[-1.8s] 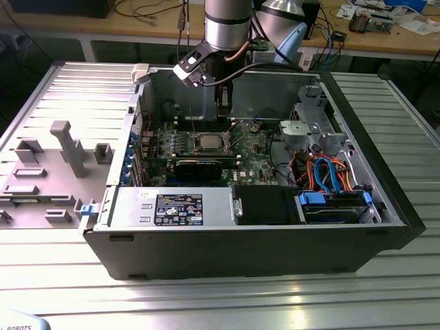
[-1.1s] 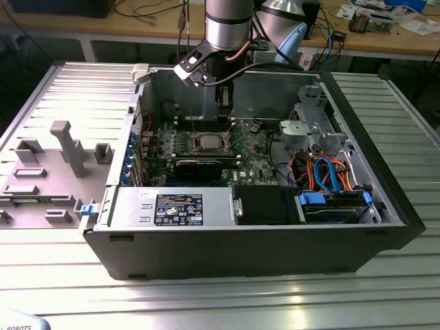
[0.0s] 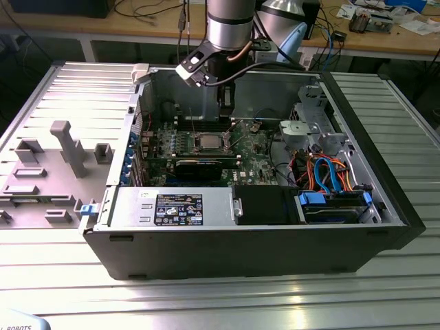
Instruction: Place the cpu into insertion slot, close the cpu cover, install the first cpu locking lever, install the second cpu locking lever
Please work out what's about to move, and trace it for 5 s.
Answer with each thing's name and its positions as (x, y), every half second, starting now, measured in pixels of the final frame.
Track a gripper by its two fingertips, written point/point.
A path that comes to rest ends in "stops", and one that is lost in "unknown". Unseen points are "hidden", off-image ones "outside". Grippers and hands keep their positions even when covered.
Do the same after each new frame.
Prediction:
gripper: (224, 122)/(224, 122) (224, 122)/(224, 122) (225, 122)/(225, 122) (226, 122)/(226, 122) (229, 122)/(229, 122) (231, 122)/(231, 122) (232, 122)/(232, 122) stops

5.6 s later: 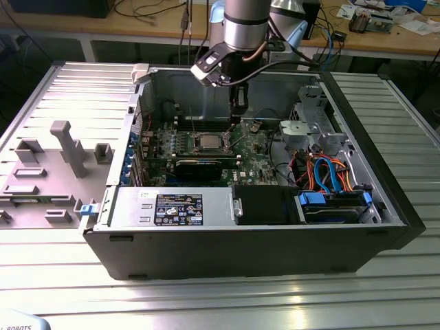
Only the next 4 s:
gripper: (235, 122)/(235, 122) (237, 122)/(237, 122) (238, 122)/(238, 122) (238, 122)/(238, 122) (238, 122)/(238, 122) (244, 122)/(244, 122) (250, 123)/(250, 123) (254, 124)/(254, 124) (254, 127)/(254, 127)

